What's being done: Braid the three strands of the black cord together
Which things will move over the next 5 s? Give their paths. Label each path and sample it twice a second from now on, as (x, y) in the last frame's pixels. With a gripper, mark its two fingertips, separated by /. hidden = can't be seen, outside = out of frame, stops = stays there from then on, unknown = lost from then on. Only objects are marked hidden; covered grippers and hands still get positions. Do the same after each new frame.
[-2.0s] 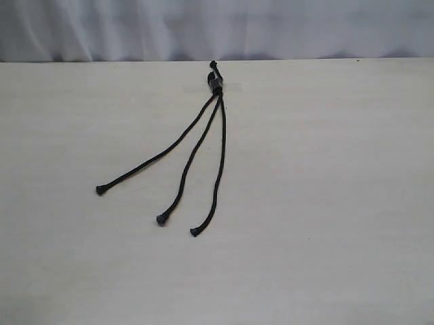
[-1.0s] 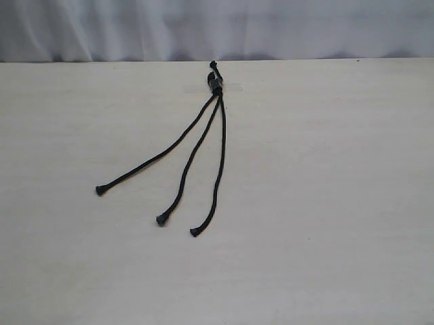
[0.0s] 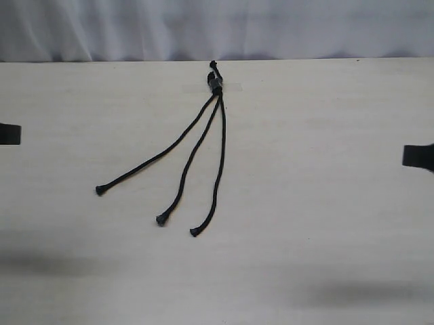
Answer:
black three-strand cord: (191, 149) (191, 149) (191, 149) (192, 149) (192, 149) (190, 148) (189, 146) (183, 144) (190, 147) (194, 149) (196, 149)
robot's left gripper: (0, 138)/(0, 138) (44, 151)/(44, 151) (76, 161)/(76, 161) (63, 132)/(63, 132) (59, 127)/(59, 127) (58, 126)/(59, 126) (58, 123)/(58, 123) (59, 119)/(59, 119) stops
robot's right gripper: (419, 158)/(422, 158) (278, 164)/(280, 164) (174, 187)/(178, 186) (171, 192)/(189, 187) (159, 167)/(161, 167) (173, 191)/(196, 185) (169, 180)/(172, 179) (117, 157)/(120, 157) (161, 180)/(164, 180) (164, 155)/(188, 156) (172, 175)/(193, 175)

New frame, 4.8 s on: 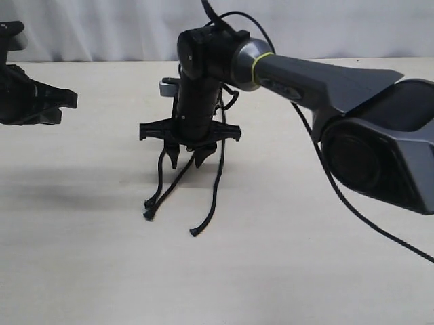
black three-strand cord: (194, 149) (198, 149) (207, 149) (207, 150) (200, 150) (189, 150) (193, 152) stops
robot's left gripper: (61, 118)/(61, 118) (61, 118)/(61, 118) (107, 136)/(107, 136) (109, 134)/(109, 134) (108, 133)/(108, 133) (96, 121)/(96, 121) (95, 125)/(95, 125) (126, 190)/(126, 190) (141, 206)/(141, 206) (140, 207)/(140, 207) (141, 211)/(141, 211)
robot's right gripper: (173, 163)/(197, 164) (180, 167)/(184, 167) (235, 159)/(237, 158) (213, 158)/(236, 157) (188, 175)/(191, 175) (137, 177)/(140, 178) (166, 150)/(187, 154) (195, 150)/(215, 153) (184, 158)/(204, 160) (173, 171)/(193, 173) (169, 179)/(190, 181)

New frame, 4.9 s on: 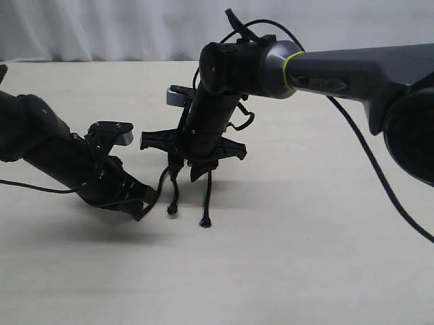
black three-strand cord: (193, 152) (193, 152) (193, 152) (193, 152) (194, 152) (198, 152) (209, 154) stops
robot's left gripper: (141, 211)/(141, 212) (140, 199)/(140, 199) (138, 204)/(138, 204) (133, 207)/(145, 212) (139, 218)/(140, 218) (156, 233)/(156, 233) (180, 239)/(180, 239) (181, 241)/(181, 241) (162, 229)/(172, 234) (44, 156)/(44, 156) outside
robot's right gripper: (170, 176)/(191, 178) (171, 185)/(191, 187) (170, 184)/(191, 185) (170, 184)/(191, 185) (166, 186)/(187, 187) (211, 175)/(214, 175) (234, 208)/(237, 207) (214, 217)/(221, 217) (218, 182)/(236, 182) (308, 168)/(311, 168) (409, 184)/(413, 183)

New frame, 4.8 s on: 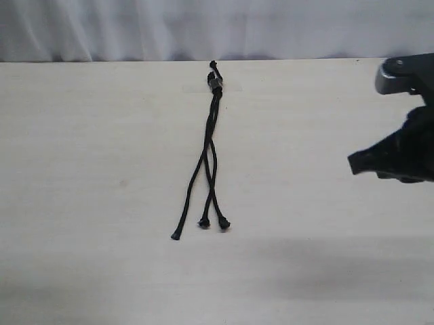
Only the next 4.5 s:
robot's right gripper: (383, 170)/(386, 169) (433, 174)/outside outside outside outside stops

